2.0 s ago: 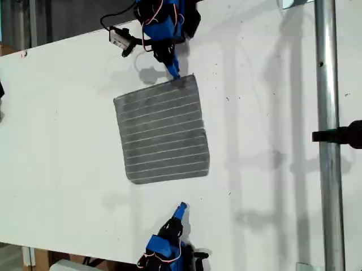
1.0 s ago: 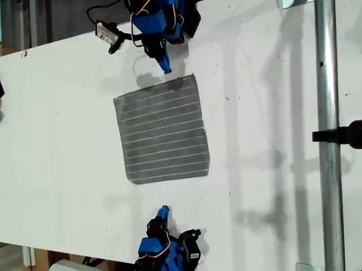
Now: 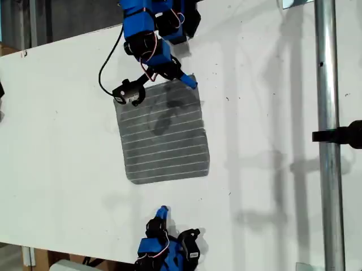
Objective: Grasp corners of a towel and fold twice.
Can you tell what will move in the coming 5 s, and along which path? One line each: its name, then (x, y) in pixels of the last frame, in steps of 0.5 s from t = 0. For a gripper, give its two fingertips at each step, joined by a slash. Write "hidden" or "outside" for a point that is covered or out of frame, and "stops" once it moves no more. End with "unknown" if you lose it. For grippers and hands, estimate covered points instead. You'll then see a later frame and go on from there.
robot's left gripper: (165, 208)/(165, 207) (165, 208)/(165, 207) (165, 208)/(165, 207) (165, 208)/(165, 207) (165, 208)/(165, 207) (165, 208)/(165, 207) (165, 208)/(165, 207) (165, 208)/(165, 207) (165, 208)/(165, 207) (160, 204)/(160, 204) (171, 181)/(171, 181)
robot's right gripper: (178, 76)/(164, 64) (184, 79)/(171, 67) (175, 82)/(173, 80) (166, 88)/(166, 88) (154, 97)/(154, 97) (173, 82)/(162, 74) (180, 75)/(166, 59) (181, 80)/(171, 66) (182, 81)/(181, 79) (183, 82)/(183, 82) (183, 82)/(183, 82)

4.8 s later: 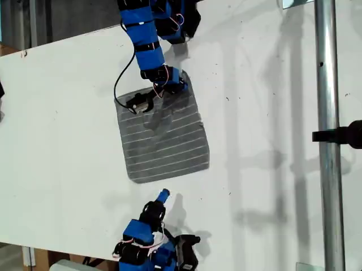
grey striped towel: (161, 129) (161, 129) (161, 128) (161, 128) (164, 128) (180, 126) (172, 126) (167, 126) (165, 126) stops
robot's left gripper: (164, 192)/(164, 192) (179, 166)/(184, 161) (190, 164)/(204, 149) (200, 162)/(209, 150) (199, 164)/(200, 163) (215, 173)/(215, 173) (181, 168)/(181, 168) (146, 165)/(146, 165) (159, 170)/(159, 169) (164, 173)/(171, 163) (147, 188)/(154, 174)
robot's right gripper: (183, 82)/(183, 82) (182, 82)/(182, 82) (182, 82)/(182, 81) (182, 81)/(182, 81) (184, 81)/(184, 81) (215, 82)/(215, 82) (180, 92)/(180, 92) (136, 84)/(136, 84) (158, 85)/(158, 85) (167, 80)/(165, 74) (153, 71)/(155, 57)

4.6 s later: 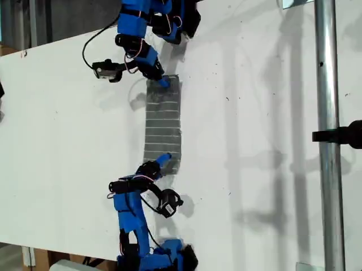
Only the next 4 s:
grey striped towel: (163, 125) (163, 126) (163, 126) (160, 138) (167, 113) (166, 122) (165, 126) stops
robot's left gripper: (160, 174)/(168, 160) (151, 189)/(158, 178) (163, 201)/(163, 201) (166, 200)/(166, 200) (166, 200)/(166, 200) (166, 200)/(166, 200) (166, 200)/(166, 200) (167, 200)/(167, 200) (173, 206)/(173, 206)
robot's right gripper: (163, 77)/(160, 67) (154, 71)/(156, 56) (166, 68)/(168, 51) (159, 97)/(160, 86) (159, 69)/(159, 69) (150, 120)/(150, 120) (138, 139)/(136, 128) (139, 85)/(139, 84) (161, 71)/(162, 68)

